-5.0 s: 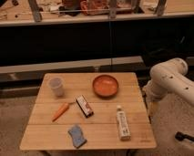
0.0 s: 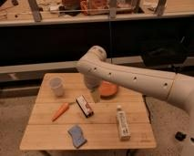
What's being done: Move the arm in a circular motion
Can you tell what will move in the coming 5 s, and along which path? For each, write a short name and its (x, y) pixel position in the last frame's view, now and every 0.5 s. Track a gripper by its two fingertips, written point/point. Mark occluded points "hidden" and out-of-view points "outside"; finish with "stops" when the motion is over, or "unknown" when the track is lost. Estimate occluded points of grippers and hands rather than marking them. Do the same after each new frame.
robot's right gripper: (96, 101)/(86, 82) (96, 96)/(89, 78) (105, 95)/(99, 77) (107, 96)/(103, 77) (116, 98)/(112, 79) (122, 102)/(118, 82) (118, 106)/(114, 86) (114, 104)/(111, 84) (113, 103)/(110, 83) stops

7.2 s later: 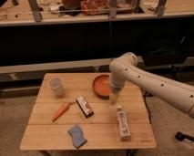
robot's right gripper: (111, 103)/(109, 84) (111, 103)/(109, 83) (111, 102)/(109, 83) (120, 109)/(119, 88) (116, 115)/(114, 93) (98, 111)/(97, 90) (101, 100)/(99, 80) (121, 96)/(120, 78) (134, 102)/(133, 83) (125, 109)/(124, 88) (98, 113)/(98, 91)

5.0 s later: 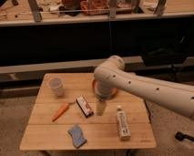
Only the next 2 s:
robot's right gripper: (98, 113)/(98, 91) (87, 108)/(88, 87) (99, 100)/(99, 81) (120, 94)/(119, 77) (131, 95)/(130, 78)

